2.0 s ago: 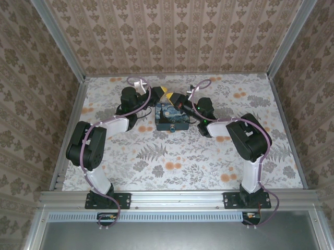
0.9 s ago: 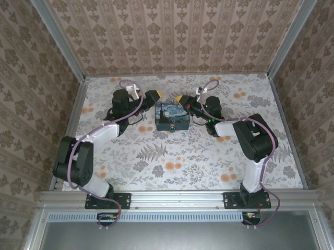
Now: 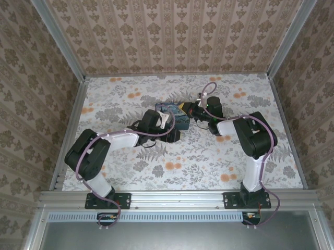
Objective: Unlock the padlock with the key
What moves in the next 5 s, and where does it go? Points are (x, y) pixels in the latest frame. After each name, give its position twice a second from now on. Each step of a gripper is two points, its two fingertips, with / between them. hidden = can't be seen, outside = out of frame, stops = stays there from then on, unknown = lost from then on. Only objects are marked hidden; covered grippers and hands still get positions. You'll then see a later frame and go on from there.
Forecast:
robot's left gripper: (169, 133)/(180, 135) (168, 129)/(179, 133) (169, 128)/(179, 131) (172, 126)/(181, 129) (172, 126)/(181, 128) (173, 126)/(181, 127) (174, 126)/(181, 126) stops

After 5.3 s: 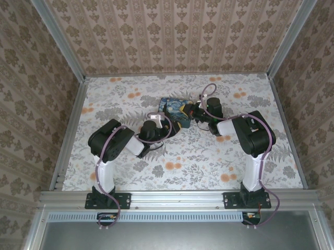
robot's left gripper: (175, 127)/(180, 125) (175, 127)/(178, 125) (175, 125)/(176, 124) (175, 123)/(175, 123) (176, 123)/(176, 123) (177, 122)/(177, 122) (177, 121)/(178, 121) stops
robot's right gripper: (181, 108)/(181, 109) (181, 108)/(181, 108) (181, 108)/(181, 108) (183, 106)/(183, 106) (188, 128)/(188, 128) (186, 133)/(186, 134) (185, 129)/(186, 130) (185, 126)/(185, 126) (185, 124)/(185, 124) stops

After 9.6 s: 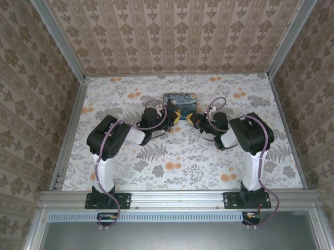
Starry Night tin box: (180, 106) (180, 106) (179, 105) (178, 105) (178, 105) (181, 108) (184, 112) stops
small teal padlock: (182, 118) (182, 116) (182, 116) (181, 115) (181, 116) (183, 120) (184, 124) (184, 126) (184, 127) hidden hidden
robot's left gripper: (180, 116)/(180, 116) (180, 114)/(180, 114) (180, 114)/(180, 113) (179, 113)/(179, 113) (180, 115)/(180, 115) (181, 118)/(181, 117) (181, 123)/(181, 123) stops
robot's right gripper: (187, 116)/(187, 116) (186, 114)/(186, 114) (185, 114)/(185, 115) (185, 112)/(185, 113) (184, 113)/(184, 113) (185, 116)/(187, 122) (188, 123)/(191, 128) (183, 131)/(190, 129) (185, 135)/(191, 131) (184, 134)/(189, 131) (186, 130)/(187, 129)

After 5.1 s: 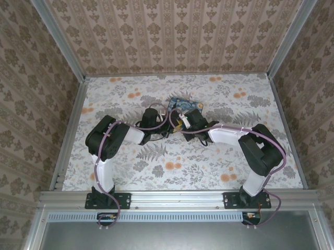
robot's left gripper: (181, 125)/(181, 125) (181, 123)/(181, 123) (181, 124)/(181, 124) (181, 125)/(181, 125) (181, 126)/(181, 126) (181, 126)/(181, 126) (180, 125)/(180, 125) (181, 125)/(181, 125) (179, 131)/(182, 125) (174, 128)/(180, 121) (163, 116)/(172, 108)
robot's right gripper: (186, 129)/(187, 129) (185, 128)/(185, 127) (183, 129)/(187, 129) (184, 131)/(189, 130) (183, 132)/(188, 129) (183, 132)/(187, 129) (185, 128)/(186, 127) (182, 130)/(188, 128) (184, 119)/(191, 119) (185, 118)/(191, 119) (189, 123)/(194, 123)

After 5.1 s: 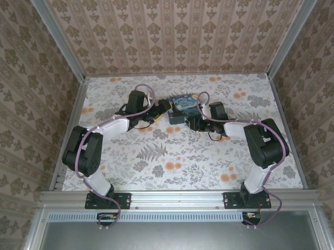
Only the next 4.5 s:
Starry Night tin box: (184, 109) (184, 109) (184, 107) (186, 108) (188, 108) (190, 108) (191, 107) (192, 106) (191, 104) (191, 103)
small teal padlock: (188, 123) (188, 122) (189, 121) (191, 121) (194, 121) (196, 120) (198, 118) (200, 116) (201, 112) (203, 110)
small metal key: (195, 130) (195, 130) (192, 130) (192, 130) (193, 130) (195, 129) (196, 127) (197, 124) (199, 119) (200, 117)
robot's left gripper: (162, 115)/(171, 107) (161, 117)/(171, 109) (161, 117)/(171, 109) (161, 109)/(174, 103) (163, 113)/(179, 114) (164, 111)/(180, 114) (168, 111)/(183, 114) (169, 111)/(184, 113) (172, 110)/(186, 113) (173, 110)/(187, 112)
robot's right gripper: (190, 125)/(194, 125) (188, 123)/(193, 123) (188, 124)/(190, 124) (191, 126)/(191, 126) (194, 125)/(194, 125) (196, 124)/(196, 125) (197, 122)/(198, 123) (198, 120)/(199, 121) (201, 114)/(201, 114) (202, 112)/(202, 112)

